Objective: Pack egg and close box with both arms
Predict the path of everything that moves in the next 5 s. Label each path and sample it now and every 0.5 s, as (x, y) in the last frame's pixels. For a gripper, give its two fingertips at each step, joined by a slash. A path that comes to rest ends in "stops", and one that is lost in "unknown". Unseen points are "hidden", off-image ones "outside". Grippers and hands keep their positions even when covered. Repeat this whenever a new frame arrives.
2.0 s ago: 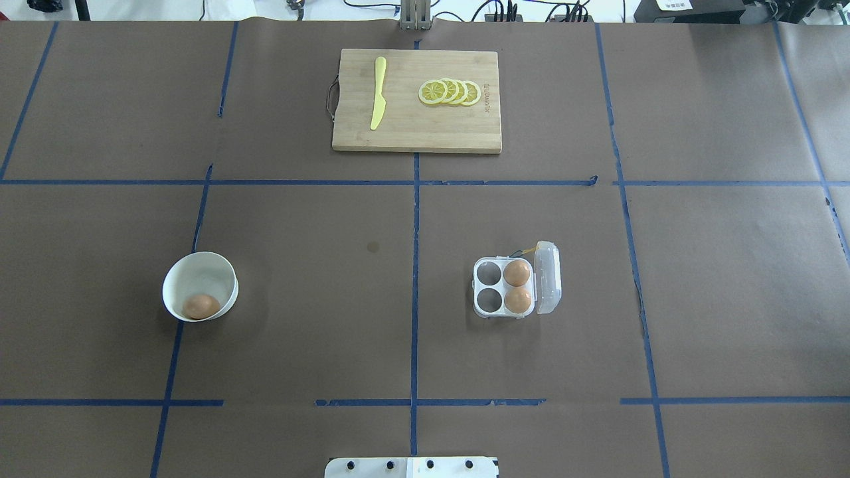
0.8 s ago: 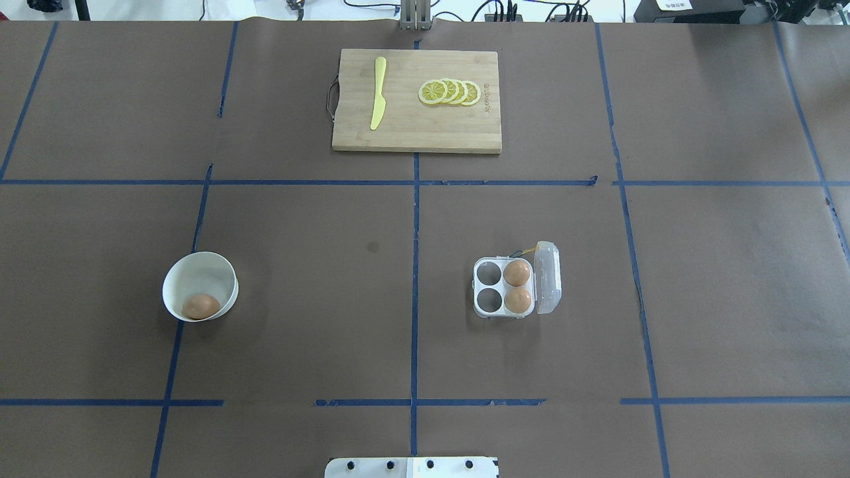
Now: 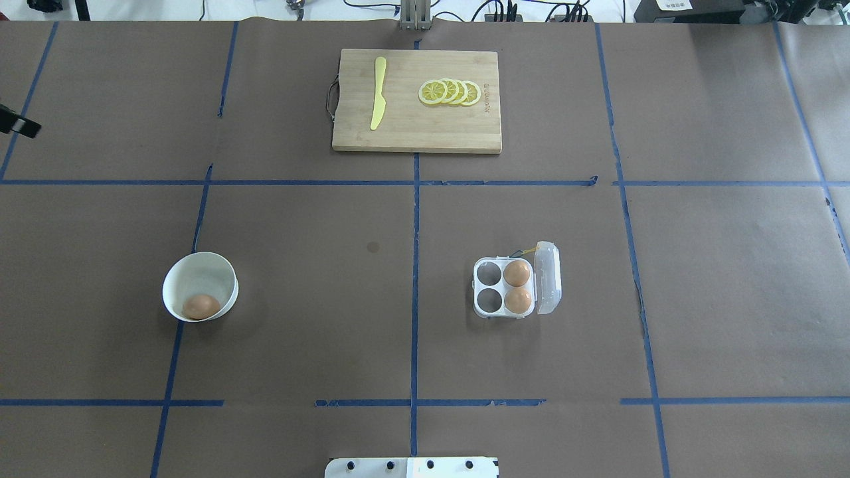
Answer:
robot's left gripper: (2, 106)/(39, 133) (99, 173)/(132, 195) (137, 219)/(179, 226) (174, 266)/(218, 267) (175, 279)/(221, 280) (180, 284)/(226, 286) (183, 290)/(226, 292) (184, 297)/(227, 300) (186, 304)/(226, 307) stops

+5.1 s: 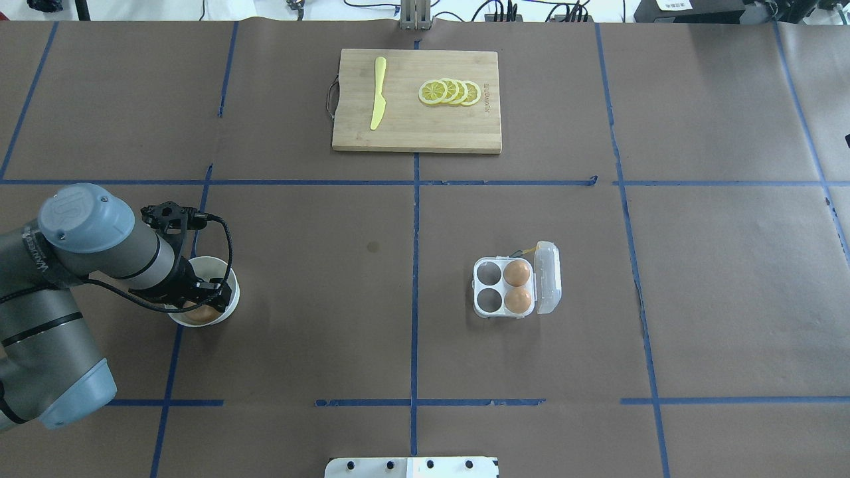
brown egg: (201, 312) (246, 279) (292, 245) (344, 223) (420, 254) (483, 287) (491, 291) (491, 292) (491, 298) stops
robot's left gripper: (189, 303)/(224, 305) (183, 276)/(218, 278) (233, 227)/(269, 228) (335, 219)/(370, 223) (428, 254)/(462, 261) (471, 278)/(506, 288) (480, 280)/(515, 290) (481, 280)/(515, 289) (476, 276)/(517, 288) (466, 246)/(508, 258) (388, 175)/(427, 188)
robot's right gripper: (849, 145)/outside (849, 143)/outside (849, 143)/outside (849, 144)/outside outside outside outside outside outside (842, 152)/outside (747, 172)/(798, 181)

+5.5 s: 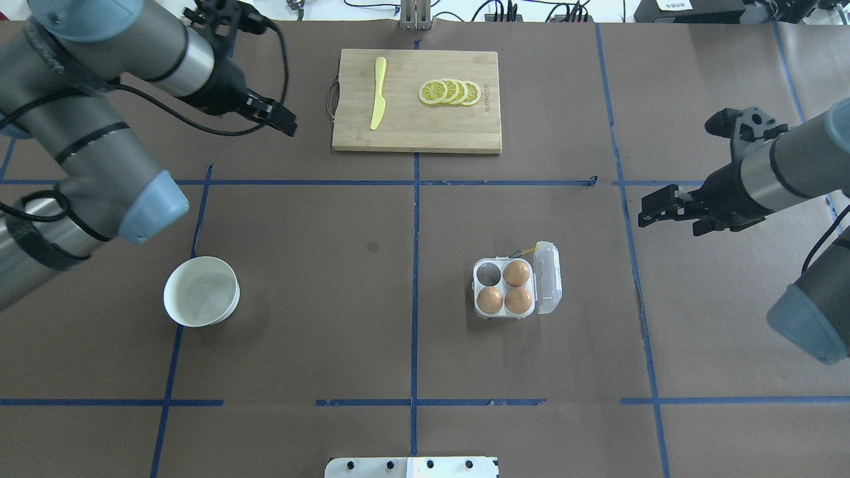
robot's left gripper: (257, 115)/(295, 131) (131, 54)/(169, 72) (116, 42)/(155, 61) (109, 33)/(148, 52) (82, 31)/(128, 51) outside/(30, 38) outside outside outside outside outside
robot's right gripper: (644, 220)/(694, 229) (596, 259)/(646, 265) (533, 271)/(583, 281) (498, 251)/(551, 266) (565, 206)/(617, 219) (720, 136)/(772, 142) outside outside outside outside outside

